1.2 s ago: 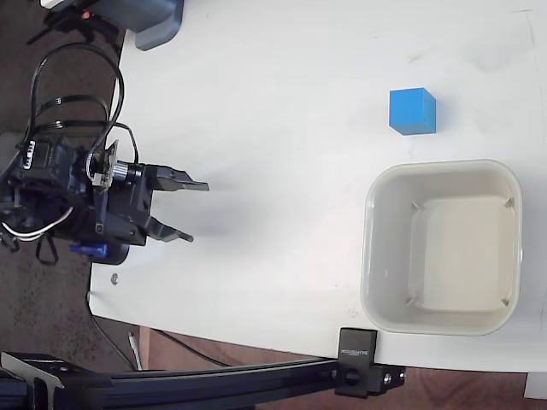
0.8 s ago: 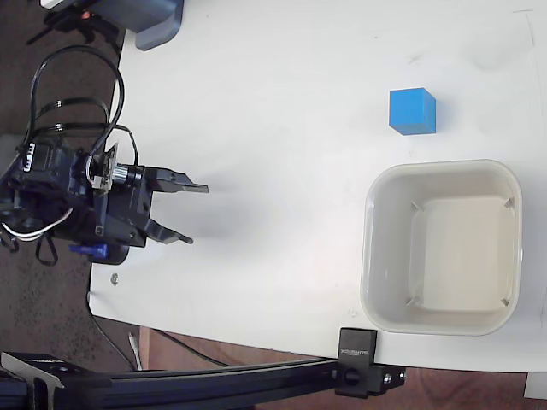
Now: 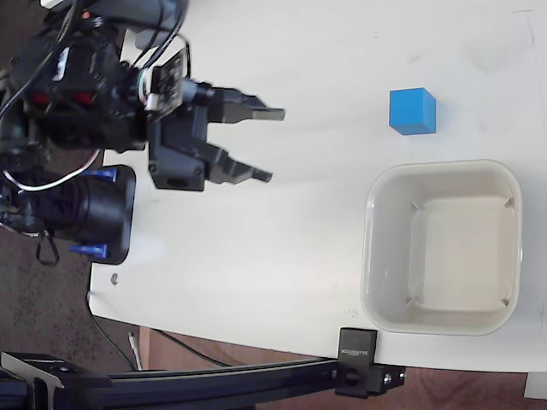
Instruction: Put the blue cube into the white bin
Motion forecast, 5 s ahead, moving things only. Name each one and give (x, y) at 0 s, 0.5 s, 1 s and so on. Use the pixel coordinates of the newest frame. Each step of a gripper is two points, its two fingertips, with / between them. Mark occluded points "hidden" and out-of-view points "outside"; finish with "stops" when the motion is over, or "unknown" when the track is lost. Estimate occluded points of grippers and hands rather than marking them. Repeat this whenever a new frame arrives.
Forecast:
blue cube: (413, 111) (413, 111) (415, 112) (415, 112) (415, 112) (415, 112) (415, 109) (409, 109) (401, 152) (409, 232) (428, 247)
black robot gripper: (284, 114)/(271, 178) (365, 65)/(352, 124) (399, 83)/(390, 142) (409, 81)/(399, 140) (419, 81)/(410, 139) (421, 80)/(412, 138) (421, 81)/(416, 133) (415, 85)/(414, 127) (410, 126)/(407, 173) (421, 201)/(415, 260) (415, 214)/(398, 280)

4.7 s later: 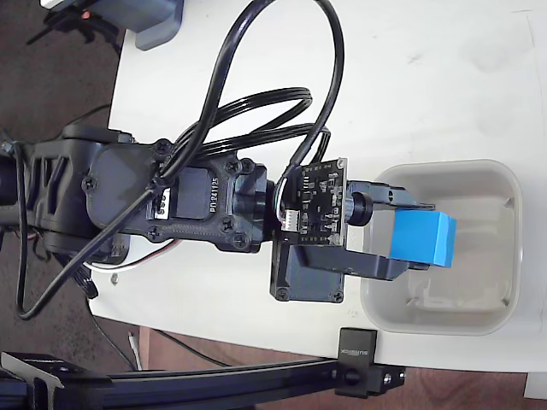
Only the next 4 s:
blue cube: (423, 238) (431, 252) (422, 251) stops
black robot gripper: (434, 208)/(429, 266) (403, 218)/(378, 290) (204, 177)/(185, 236) (206, 180)/(189, 235) stops

